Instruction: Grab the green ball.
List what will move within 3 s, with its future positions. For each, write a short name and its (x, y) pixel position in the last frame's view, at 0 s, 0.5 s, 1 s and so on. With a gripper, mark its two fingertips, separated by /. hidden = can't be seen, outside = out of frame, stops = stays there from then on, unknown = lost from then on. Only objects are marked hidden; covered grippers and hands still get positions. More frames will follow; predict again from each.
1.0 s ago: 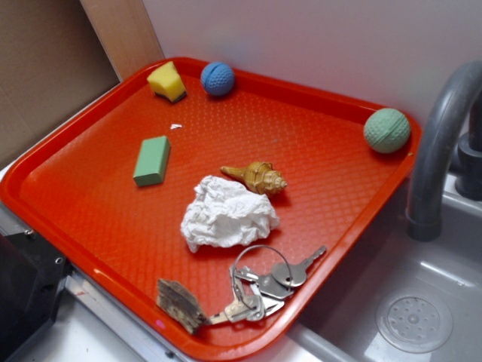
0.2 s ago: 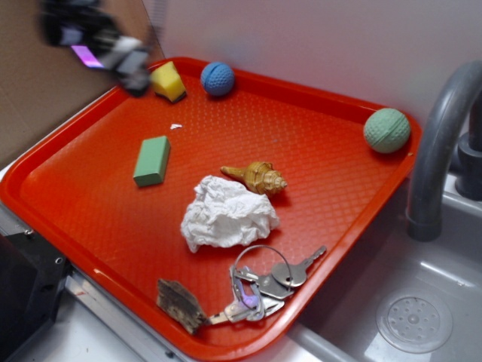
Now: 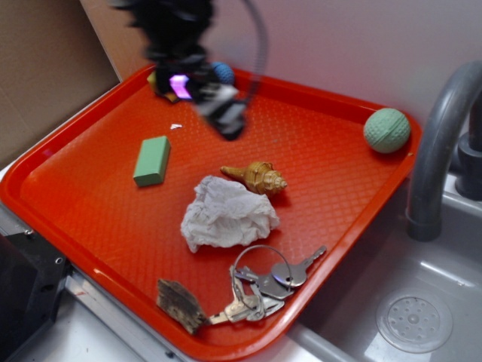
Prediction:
green dimpled ball: (386, 130) (386, 130) (386, 130) (370, 135) (354, 139) (338, 143) (211, 53)
black robot gripper: (163, 88)/(232, 135) (199, 93)/(260, 136) (269, 127)/(319, 169) (284, 129)/(331, 167) (300, 130)/(343, 164) (315, 131)/(355, 162) (183, 44)/(233, 57)

